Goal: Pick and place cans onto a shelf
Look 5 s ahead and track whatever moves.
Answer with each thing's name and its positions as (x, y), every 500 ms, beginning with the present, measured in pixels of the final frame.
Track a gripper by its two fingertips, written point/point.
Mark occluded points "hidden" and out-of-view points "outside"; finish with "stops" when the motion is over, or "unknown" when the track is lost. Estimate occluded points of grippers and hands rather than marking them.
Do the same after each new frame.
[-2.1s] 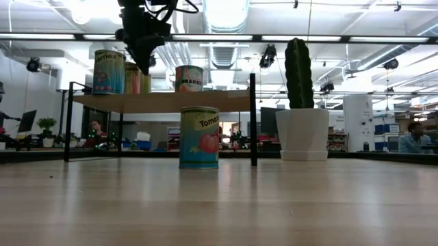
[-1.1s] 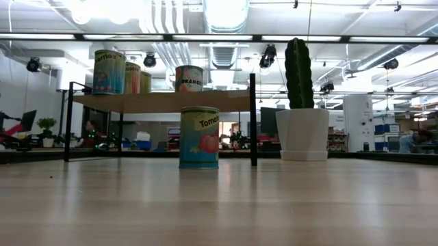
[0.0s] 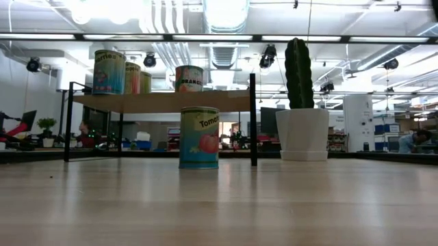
mixed fruit can: hidden hidden hidden hidden hidden hidden (315, 7) (224, 19) (224, 40) (224, 61) (223, 78)
robot's right gripper: outside outside outside outside outside outside outside/(335, 2) (227, 7)/(235, 20) (221, 59)/(231, 66) (224, 68)/(232, 74) (222, 67)/(230, 74)

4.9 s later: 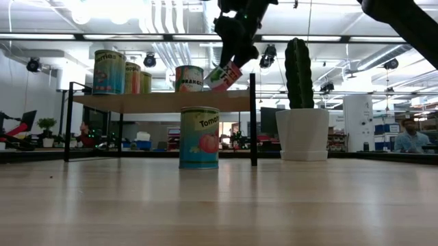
mixed fruit can: (223, 77) (224, 82) (224, 83) (224, 83) (224, 83) (224, 83) (224, 83) (224, 83) (224, 83) (221, 83) (209, 83)
robot's left gripper: outside outside outside outside outside (216, 9)/(216, 9) (228, 47)/(228, 47) (225, 61)/(225, 61) (224, 64)/(224, 64) (223, 73)/(223, 73) (209, 77)/(209, 77)
robot's right gripper: (222, 67)/(230, 74) (221, 67)/(230, 75) (223, 40)/(231, 51) outside/(224, 2) outside outside outside outside outside stops

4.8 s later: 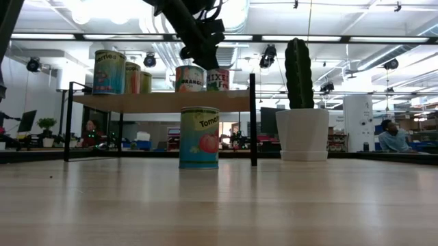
mixed fruit can: (218, 83) (196, 83) (180, 82) (167, 80) (159, 77) (154, 76) stops
robot's left gripper: (218, 74)/(218, 74) (196, 76)/(196, 76) (180, 78)/(180, 78) (167, 73)/(167, 73) (157, 68)/(157, 68) (151, 65)/(151, 65) (152, 54)/(152, 54) (136, 21)/(136, 21) (6, 3)/(6, 3) outside outside

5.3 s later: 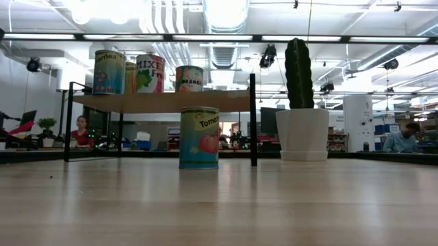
green and orange can: hidden hidden hidden hidden hidden (33, 8) (188, 0) (194, 14) (197, 43) (194, 68) (194, 76)
robot's left gripper: outside outside outside outside outside outside outside (186, 4)/outside (188, 35)/(200, 32) (187, 62)/(198, 62) (188, 75)/(198, 75)

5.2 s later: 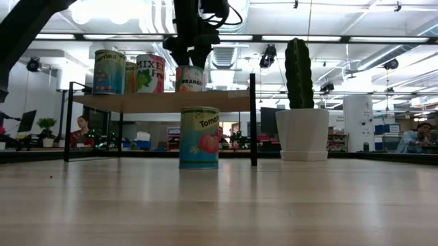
robot's left gripper: (187, 76)/(198, 76) (187, 76)/(199, 76) (187, 78)/(200, 78) (187, 81)/(201, 81) (192, 69)/(205, 67) (213, 32)/(211, 23) (208, 32)/(203, 23) (192, 11)/outside (162, 28)/(158, 15) (139, 46)/(128, 32) (135, 71)/(121, 62)
robot's right gripper: outside outside outside outside outside outside outside outside outside outside (261, 40)/(261, 40)

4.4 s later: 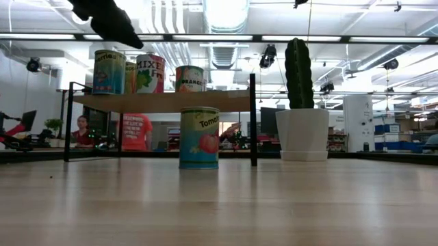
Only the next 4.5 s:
robot's left gripper: (142, 45)/(133, 32) (136, 64)/(123, 54) (137, 80)/(124, 72) (143, 97)/(131, 93) (155, 102)/(147, 101) (156, 109)/(149, 110) (158, 107)/(151, 108) (189, 67)/(186, 66) (198, 94)/(198, 94) (199, 100)/(199, 100)
robot's right gripper: outside (260, 21)/(260, 21) (239, 97)/(239, 97) (226, 114)/(226, 114) (225, 115)/(225, 115) (216, 104)/(217, 104) (200, 87)/(211, 87) (205, 80)/(213, 78) (221, 89)/(221, 89) (223, 91)/(223, 91)

